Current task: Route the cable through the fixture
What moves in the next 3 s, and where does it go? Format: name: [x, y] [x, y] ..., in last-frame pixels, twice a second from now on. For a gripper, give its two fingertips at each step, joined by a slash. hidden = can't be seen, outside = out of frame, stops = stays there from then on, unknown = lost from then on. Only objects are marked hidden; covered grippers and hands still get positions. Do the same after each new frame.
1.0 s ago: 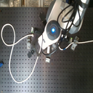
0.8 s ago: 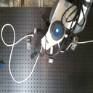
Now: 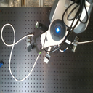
robot's right gripper: [54, 39]/[55, 39] [53, 40]/[54, 40] [53, 39]/[54, 39] [53, 40]/[54, 41] [54, 42]/[55, 42] [53, 40]/[54, 40] [51, 40]/[52, 40]

